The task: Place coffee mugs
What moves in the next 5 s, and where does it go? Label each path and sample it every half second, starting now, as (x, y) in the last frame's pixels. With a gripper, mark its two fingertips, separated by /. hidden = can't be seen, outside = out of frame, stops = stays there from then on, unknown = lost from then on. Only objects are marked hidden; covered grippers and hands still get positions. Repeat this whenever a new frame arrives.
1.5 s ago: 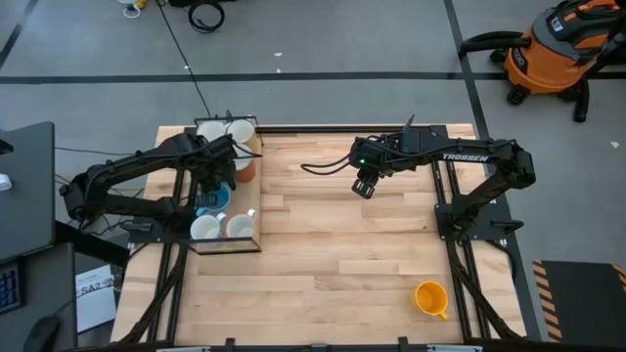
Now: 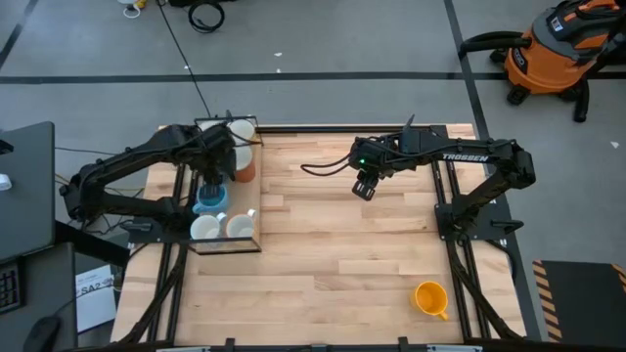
yellow mug: (429, 299) (429, 299) (429, 299) (429, 299) (429, 299) (427, 299) (421, 294) (381, 260) (335, 189) (320, 187) (309, 198)
robot's left gripper: (223, 172)/(223, 180) (248, 158)/(250, 166) (265, 165)/(265, 174) (266, 172)/(267, 181) (268, 174)/(268, 183) (268, 174)/(269, 183) (268, 174)/(269, 183) (268, 173)/(269, 182) (266, 164)/(268, 173) stops
robot's right gripper: (360, 177)/(365, 169) (367, 211)/(369, 202) (399, 256)/(399, 245) (419, 280)/(420, 269) (430, 284)/(430, 273) (427, 286)/(428, 276) (421, 278)/(422, 273) (384, 248)/(386, 246) (346, 183)/(348, 183) (331, 179)/(332, 178) (319, 190)/(320, 189)

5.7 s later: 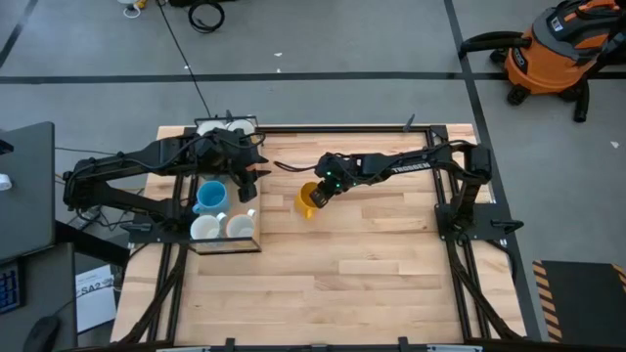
robot's left gripper: (269, 161)/(271, 170) (269, 161)/(271, 170) (269, 161)/(271, 170) (269, 161)/(271, 170) (269, 161)/(271, 170) (274, 156)/(276, 166) (294, 160)/(297, 168) (304, 173)/(307, 181) (294, 172)/(299, 178) (294, 179)/(299, 185) (295, 183)/(298, 186)
robot's right gripper: (317, 192)/(319, 190) (316, 192)/(320, 189) (313, 192)/(319, 187) (307, 184)/(312, 179) (323, 171)/(328, 164) (361, 169)/(365, 160) (367, 187)/(370, 178) (360, 200)/(364, 191) stops

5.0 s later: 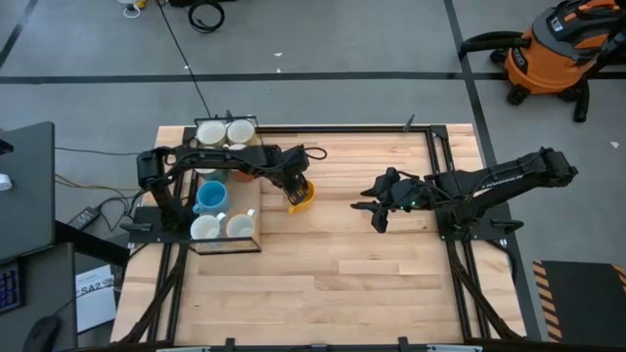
yellow mug: (301, 195) (294, 193) (285, 187) (265, 189) (251, 192) (244, 194) stops
robot's left gripper: (295, 183)/(298, 186) (295, 182)/(296, 182) (286, 172)/(286, 173) (264, 176)/(264, 176) (251, 179)/(251, 180) (243, 181)/(244, 182) (241, 181)/(242, 183) (239, 180)/(241, 185) (238, 177)/(241, 185) (234, 177)/(237, 185) (234, 173)/(238, 181)

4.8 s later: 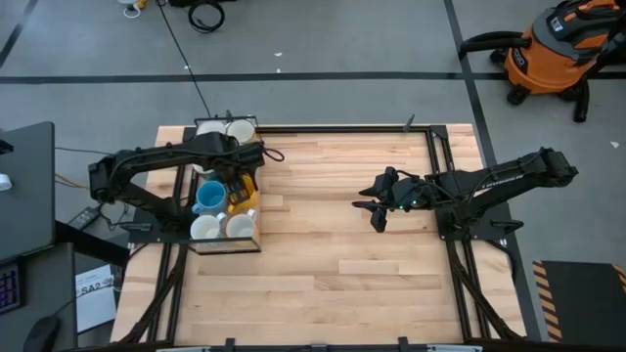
robot's left gripper: (233, 177)/(237, 185) (241, 168)/(245, 177) (228, 170)/(232, 180) (230, 184)/(231, 194) (241, 186)/(242, 197) (245, 190)/(246, 200) stops
robot's right gripper: (356, 203)/(359, 194) (356, 204)/(359, 195) (356, 204)/(359, 195) (356, 204)/(359, 195) (355, 204)/(358, 195) (353, 202)/(356, 193) (373, 184)/(374, 174) (412, 179)/(411, 169) (423, 179)/(422, 170) (405, 187)/(406, 178) (393, 192)/(394, 184)

